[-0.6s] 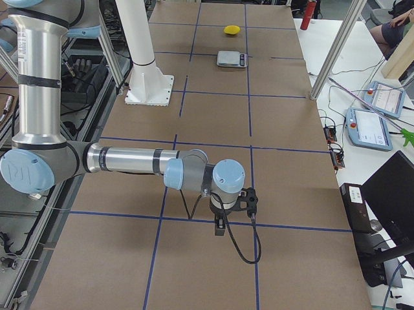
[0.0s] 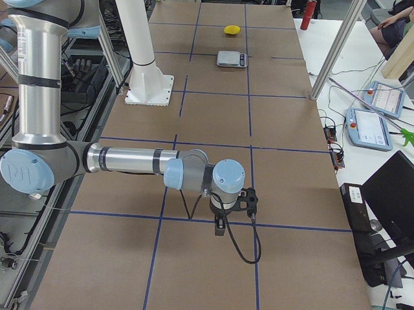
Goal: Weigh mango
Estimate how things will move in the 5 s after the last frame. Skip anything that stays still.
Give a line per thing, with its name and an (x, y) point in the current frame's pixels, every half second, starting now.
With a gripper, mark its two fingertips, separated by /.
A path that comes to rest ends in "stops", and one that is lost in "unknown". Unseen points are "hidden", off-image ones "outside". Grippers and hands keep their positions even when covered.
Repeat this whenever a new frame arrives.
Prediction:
yellow mango: (232, 30) (232, 30) (232, 30) (232, 30) (232, 30) (232, 30) (232, 30) (232, 30) (232, 36) (231, 42) (230, 46)
right gripper: outside outside outside (237, 21)/(237, 18) (236, 26)/(236, 23) (234, 30)/(234, 26) (233, 32)/(233, 28) (232, 33)/(232, 29) (232, 39)/(232, 36) (232, 46)/(232, 42) (231, 50)/(231, 46)

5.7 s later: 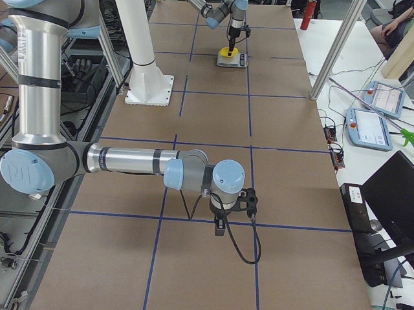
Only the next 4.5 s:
right gripper: (230, 56)/(230, 52) (233, 52)/(233, 48) (236, 48)/(236, 44) (238, 41)/(238, 37) (235, 13)/(235, 10) outside outside outside outside outside

